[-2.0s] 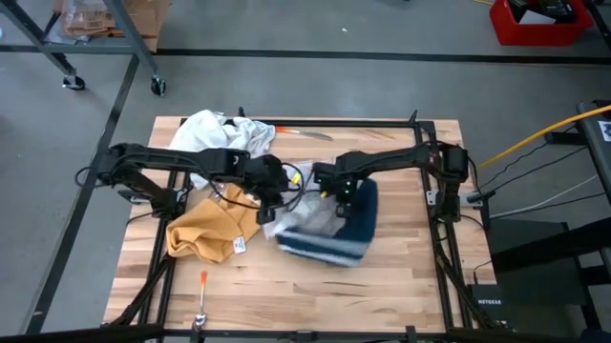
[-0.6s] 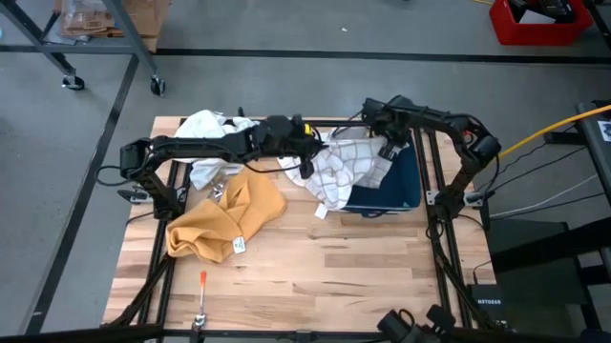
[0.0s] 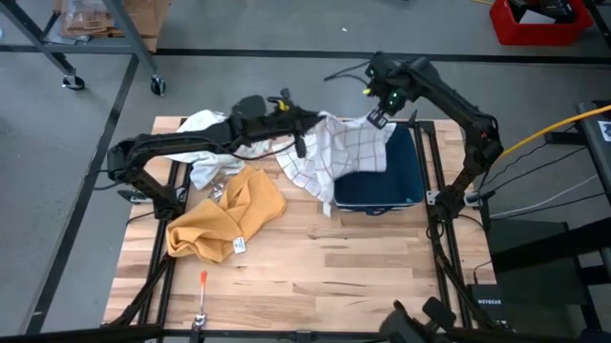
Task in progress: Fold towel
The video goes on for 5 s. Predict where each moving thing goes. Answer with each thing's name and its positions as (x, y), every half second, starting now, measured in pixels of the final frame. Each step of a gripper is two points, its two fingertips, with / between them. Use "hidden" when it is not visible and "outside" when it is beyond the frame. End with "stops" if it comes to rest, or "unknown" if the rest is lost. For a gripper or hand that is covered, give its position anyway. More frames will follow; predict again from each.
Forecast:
white checkered towel: (334, 154) (317, 107) (286, 108) (277, 139) (281, 175) (283, 204) (291, 237) (300, 260) (310, 270) (319, 279) (324, 280)
orange cloth: (226, 217) (226, 217) (226, 217) (226, 217) (226, 217) (226, 217) (226, 219) (227, 224) (228, 228) (230, 232) (230, 233)
robot's left gripper: (324, 114)/(324, 114) (265, 55)/(265, 55) (217, 29)/(217, 29) (229, 119)/(229, 119) (229, 200)/(229, 200) (202, 265)/(202, 265) (211, 312)/(211, 312) (211, 339)/(211, 339) outside outside outside
robot's right gripper: (388, 109)/(388, 109) (375, 49)/(375, 49) (349, 28)/(349, 28) (358, 113)/(358, 113) (356, 182)/(356, 182) (375, 241)/(375, 241) (401, 282)/(401, 281) (413, 314)/(413, 314) outside outside outside

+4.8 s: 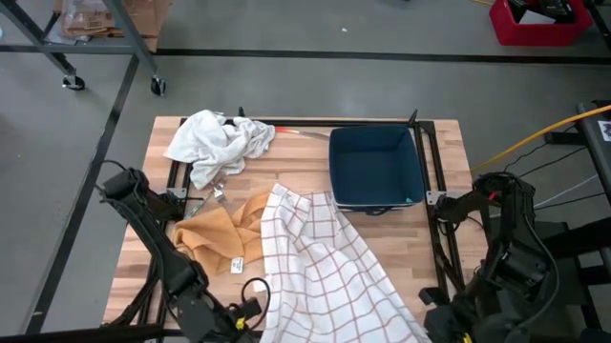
white checkered towel: (325, 282) (323, 276) (314, 255) (310, 237) (312, 224) (315, 222) (317, 229) (315, 231) (313, 230) (312, 232) (313, 236)
robot's left gripper: outside outside (261, 268)/(261, 268) (254, 216)/(254, 216) (255, 197)/(255, 197) (256, 191)/(256, 191) (272, 217)/(272, 217) (266, 240)/(266, 240) (266, 252)/(266, 252) (270, 265)/(270, 267) (276, 263)/(276, 271)
robot's right gripper: outside (425, 337)/(425, 337) (381, 252)/(381, 252) (360, 189)/(360, 189) (360, 150)/(360, 150) (374, 159)/(374, 159) (382, 179)/(382, 179) (382, 206)/(382, 206) (382, 227)/(382, 227) (379, 237)/(379, 236) (369, 247)/(368, 240)

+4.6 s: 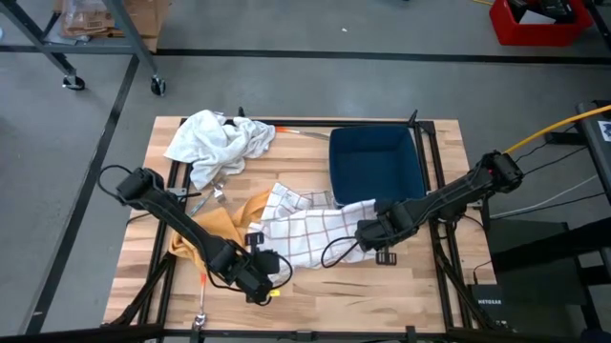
white checkered towel: (312, 232) (313, 237) (315, 241) (316, 245) (323, 255) stops
robot's left gripper: (271, 265)/(271, 268) (277, 264)/(278, 272) (273, 269)/(273, 276) (255, 285)/(254, 293) (246, 289)/(245, 297) (257, 288)/(257, 297) (262, 294)/(261, 302) (261, 292)/(260, 300) (263, 290)/(262, 298) stops
robot's right gripper: (377, 240)/(377, 237) (366, 246)/(365, 240) (360, 250)/(360, 245) (373, 270)/(372, 265) (383, 286)/(382, 281) (373, 287)/(373, 282) (373, 286)/(372, 280) (384, 278)/(383, 273) (393, 287)/(392, 282) stops

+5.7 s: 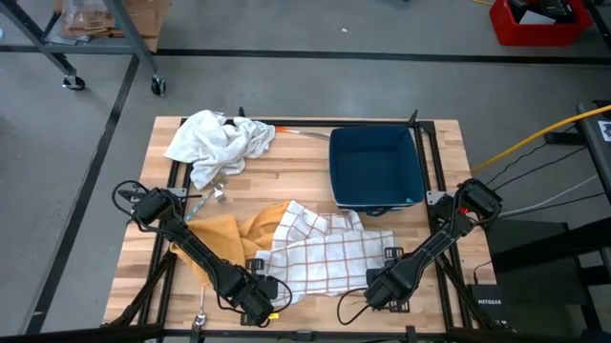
robot's left gripper: (265, 288)/(264, 296) (266, 291)/(266, 291) (260, 283)/(260, 283) (272, 253)/(272, 253) (271, 244)/(271, 244) (262, 238)/(262, 238) stops
robot's right gripper: (396, 289)/(395, 275) (397, 278)/(396, 275) (397, 276)/(397, 275) (390, 254)/(390, 254) (403, 279)/(403, 278) (403, 309)/(403, 308) (400, 307)/(399, 304) (398, 305)/(398, 303) (398, 310)/(398, 304) (380, 306)/(380, 305) (357, 330)/(357, 316)

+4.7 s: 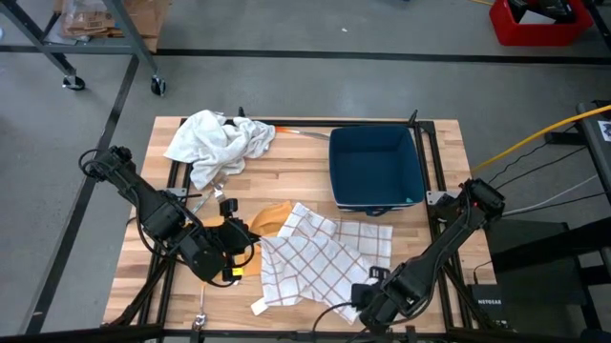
robot's right gripper: (368, 316)/(369, 308) (357, 337)/(357, 323) outside/(366, 331) (352, 329)/(355, 318) (353, 327)/(356, 317) (349, 325)/(351, 314) (357, 339)/(355, 328) (349, 316)/(346, 304) (351, 323)/(346, 312) stops

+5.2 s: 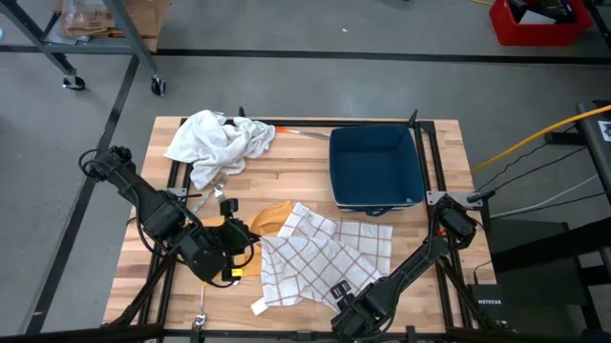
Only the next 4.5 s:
white checkered towel: (324, 261) (322, 257) (317, 243) (307, 213) (296, 183) (285, 129) (280, 125) (275, 158) (267, 208) (270, 207)
robot's left gripper: (261, 237)/(261, 237) (261, 237)/(261, 237) (262, 221)/(262, 221) (247, 173)/(247, 173) (210, 113)/(210, 113) (136, 26)/(136, 26) (154, 49)/(154, 49) (198, 132)/(198, 132) (157, 206)/(157, 206) (119, 204)/(119, 204)
robot's right gripper: (351, 323)/(345, 313) (350, 316)/(349, 315) (345, 261)/(345, 261) (320, 183)/(320, 183) (359, 120)/(359, 120) (397, 47)/(398, 47) (411, 40)/(411, 40) (374, 94)/(375, 94) (362, 156)/(362, 155) (377, 138)/(377, 137)

